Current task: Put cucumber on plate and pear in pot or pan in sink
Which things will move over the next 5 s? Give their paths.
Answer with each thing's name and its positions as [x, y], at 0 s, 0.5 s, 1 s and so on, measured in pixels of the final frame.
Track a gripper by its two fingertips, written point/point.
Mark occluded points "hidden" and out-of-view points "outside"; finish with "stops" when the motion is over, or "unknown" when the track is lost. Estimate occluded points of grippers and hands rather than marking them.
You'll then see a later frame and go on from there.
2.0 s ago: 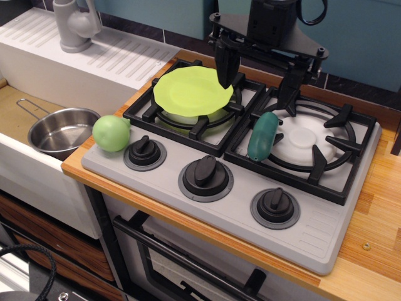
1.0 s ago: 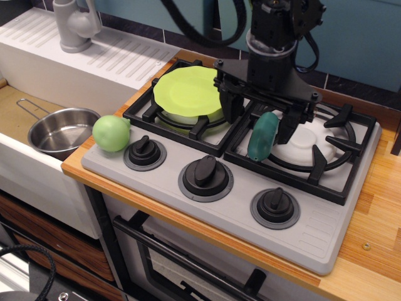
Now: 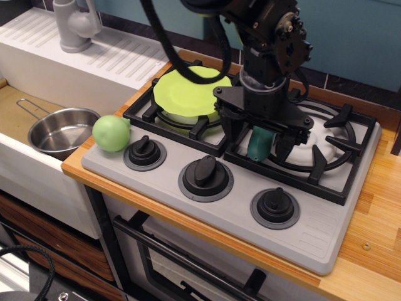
dark green cucumber: [263, 136] [259, 135] [261, 127] [236, 97] [190, 77] [191, 84] [189, 87] stops
black robot gripper: [232, 140]/[281, 160] [239, 145]/[271, 158] [242, 138]/[270, 150] [217, 106]/[244, 119] [169, 86]/[192, 98] [167, 89]/[190, 104] [160, 83]/[194, 105] [160, 78]/[197, 103] [151, 72]/[189, 97] [128, 80]/[166, 103] [103, 93]/[146, 119]

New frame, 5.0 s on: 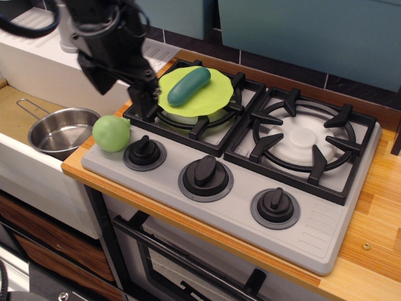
light green pear: [112, 133] [112, 133] [112, 133] [111, 133] [112, 133] [113, 133] [112, 133] [111, 134] [110, 138] [83, 103] [65, 84]
black robot gripper: [103, 93]/[146, 119] [85, 92]/[126, 115] [78, 96]/[118, 115] [81, 110]/[122, 128] [93, 124]/[135, 139] [90, 133]/[133, 148] [89, 140]/[129, 153] [88, 145]/[125, 156] [86, 150]/[123, 161] [61, 112]/[92, 124] [45, 92]/[70, 105]

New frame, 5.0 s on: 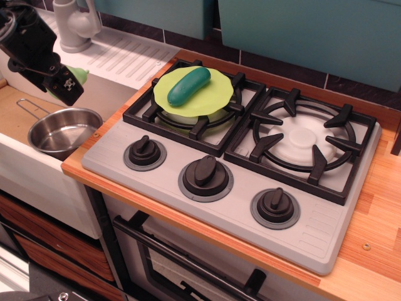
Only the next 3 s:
light green pear: [65, 84] [62, 96] [58, 112] [69, 119] [75, 123] stops
black robot gripper: [45, 92]/[70, 105] [42, 104]/[68, 116] [39, 120]/[65, 132] [29, 116]/[59, 129] [15, 97]/[49, 112] [8, 68]/[43, 84] [1, 40]/[36, 56]

